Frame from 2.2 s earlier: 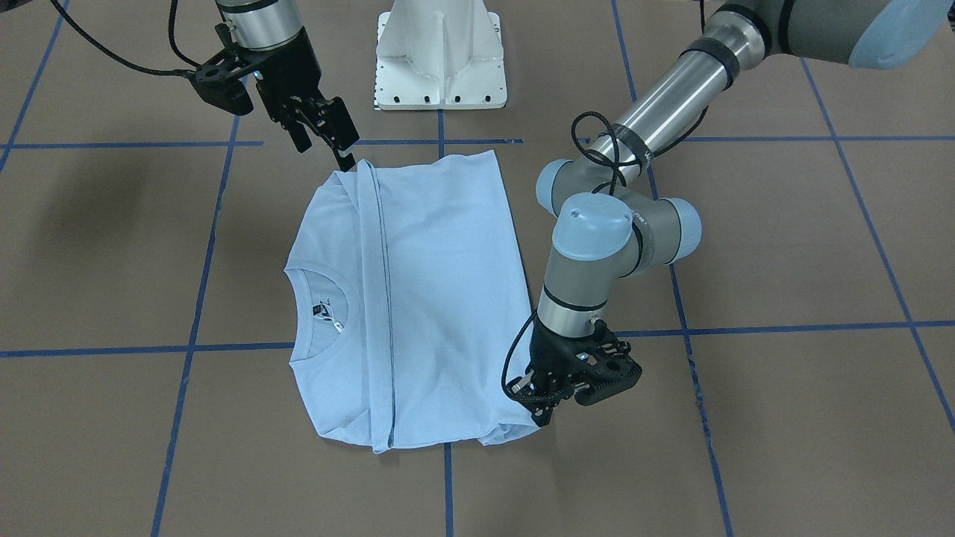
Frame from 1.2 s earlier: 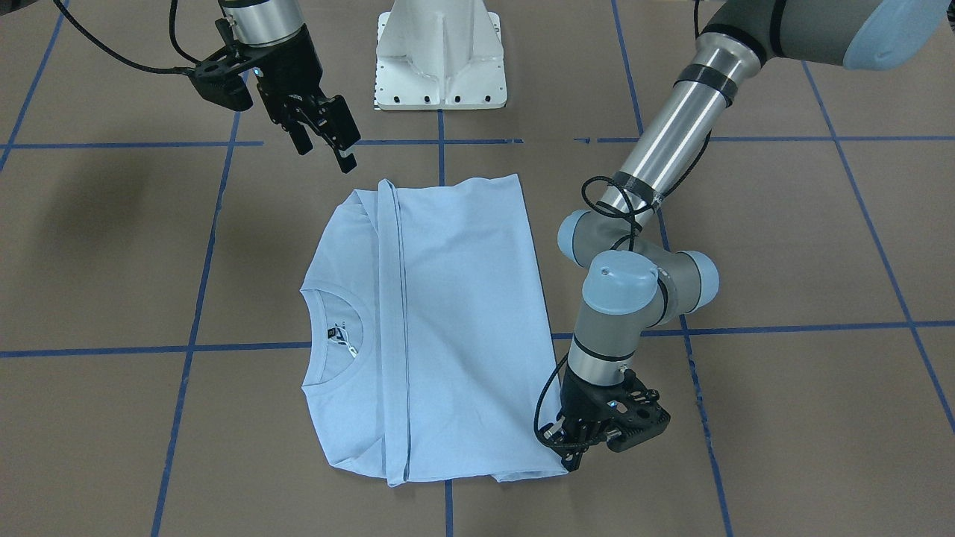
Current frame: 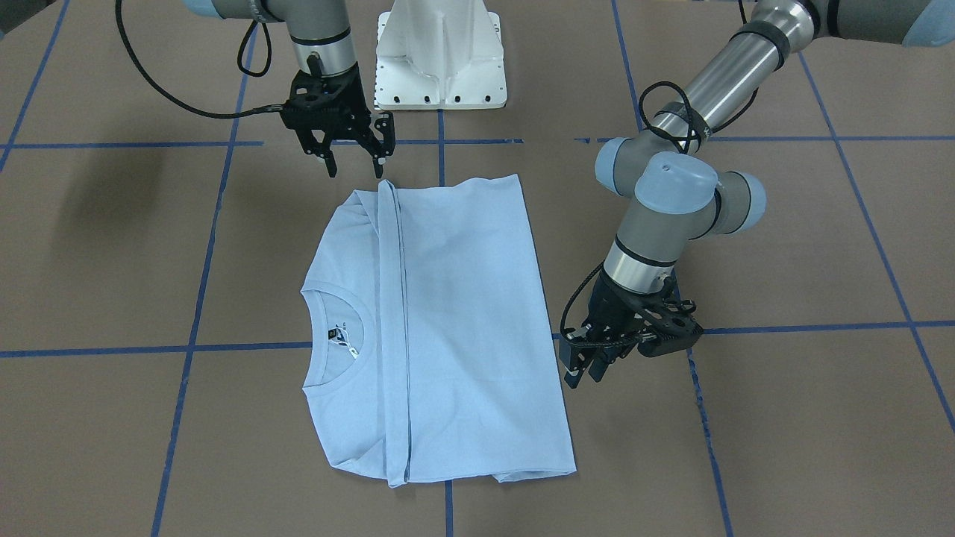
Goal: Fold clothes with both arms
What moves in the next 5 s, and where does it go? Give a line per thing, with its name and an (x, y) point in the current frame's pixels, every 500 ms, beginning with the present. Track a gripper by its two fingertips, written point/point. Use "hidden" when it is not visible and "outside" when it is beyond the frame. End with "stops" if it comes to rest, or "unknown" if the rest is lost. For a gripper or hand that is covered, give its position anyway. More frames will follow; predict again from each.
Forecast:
robot's right gripper: (381, 175)/(337, 176) (386, 175)/(357, 180) (392, 178)/(365, 185) (405, 189)/(380, 198) (399, 193)/(386, 198) (386, 199)/(386, 199) (358, 199)/(358, 199) (345, 198)/(345, 198) (343, 195)/(341, 196) (345, 187)/(328, 191) (360, 185)/(336, 184)

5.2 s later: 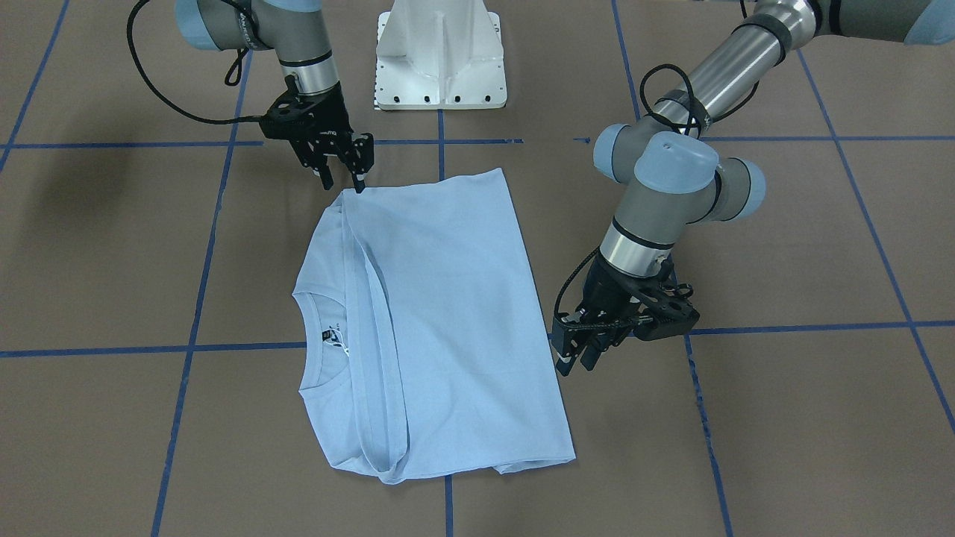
light blue T-shirt: (427, 331) (427, 331) (427, 331) (427, 331) (427, 331) (427, 331) (427, 331) (424, 320) (421, 309) stops
robot's left gripper: (584, 370)/(561, 375) (584, 369)/(560, 374) (581, 368)/(558, 372) (580, 367)/(557, 371) (580, 366)/(556, 371) (580, 366)/(556, 371) (575, 358)/(551, 363) (507, 225)/(486, 227) (484, 153)/(464, 158) (495, 150)/(475, 156) (504, 158)/(484, 165)
robot's right gripper: (359, 196)/(330, 192) (358, 218)/(326, 209) (359, 221)/(324, 210) (361, 217)/(327, 205) (359, 217)/(329, 206) (349, 214)/(343, 211) (349, 207)/(348, 206) (344, 187)/(343, 187) (348, 175)/(347, 175) stops

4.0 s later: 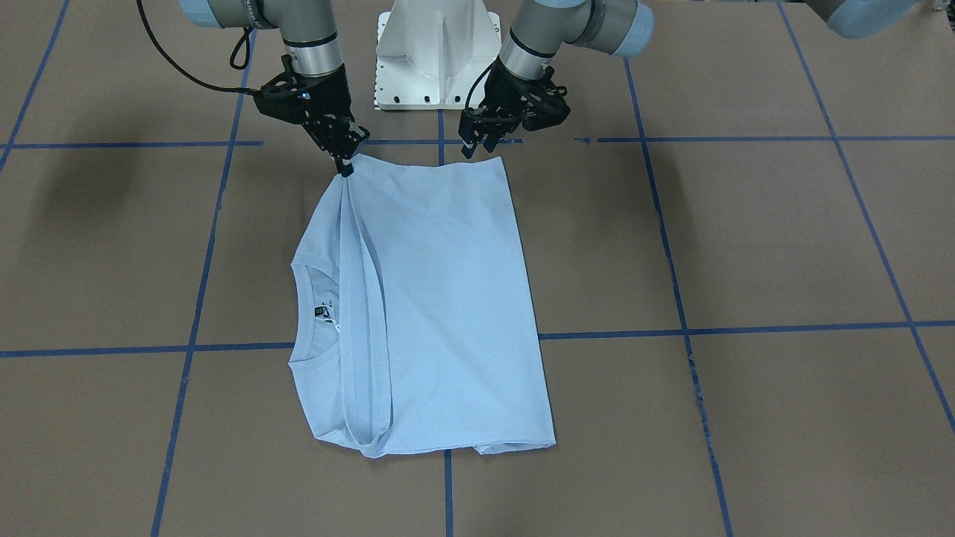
light blue T-shirt: (421, 309) (421, 308) (421, 306) (421, 306) (421, 306) (421, 305) (418, 287) (416, 269) (413, 263) (410, 266) (407, 271)
robot's left gripper: (484, 153)/(464, 158) (495, 150)/(475, 156) (504, 158)/(484, 165) (504, 158)/(484, 165) (504, 160)/(486, 166) (501, 163)/(491, 167) (494, 162)/(493, 162) (495, 133)/(494, 133) (496, 114)/(495, 114) (498, 179)/(497, 179) (501, 252)/(500, 252)
robot's right gripper: (347, 175)/(347, 175) (348, 173)/(348, 173) (347, 174)/(346, 173) (348, 174)/(347, 173) (348, 174)/(347, 173) (349, 173)/(348, 173) (349, 173)/(348, 173) (358, 146)/(357, 146) (347, 120)/(346, 120) (326, 167)/(325, 167) (327, 245)/(326, 245)

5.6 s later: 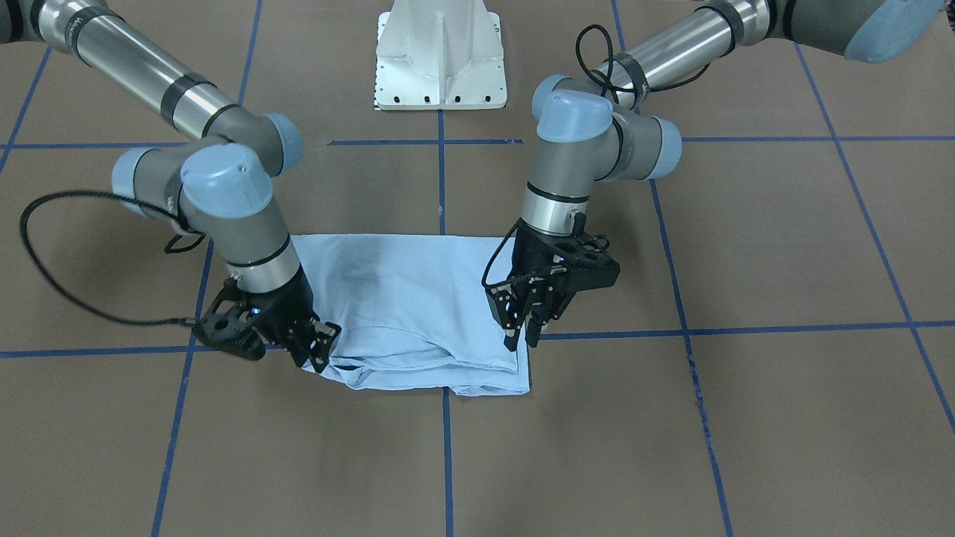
robot's left gripper: (530, 354)/(513, 357) (564, 358)/(509, 364) (662, 323)/(603, 314) (853, 313)/(777, 295) outside/(930, 247) outside/(936, 187) outside/(939, 163) outside outside outside outside
robot's right gripper: (321, 374)/(303, 369) (301, 398)/(246, 386) (146, 384)/(87, 381) outside outside outside outside outside outside outside outside

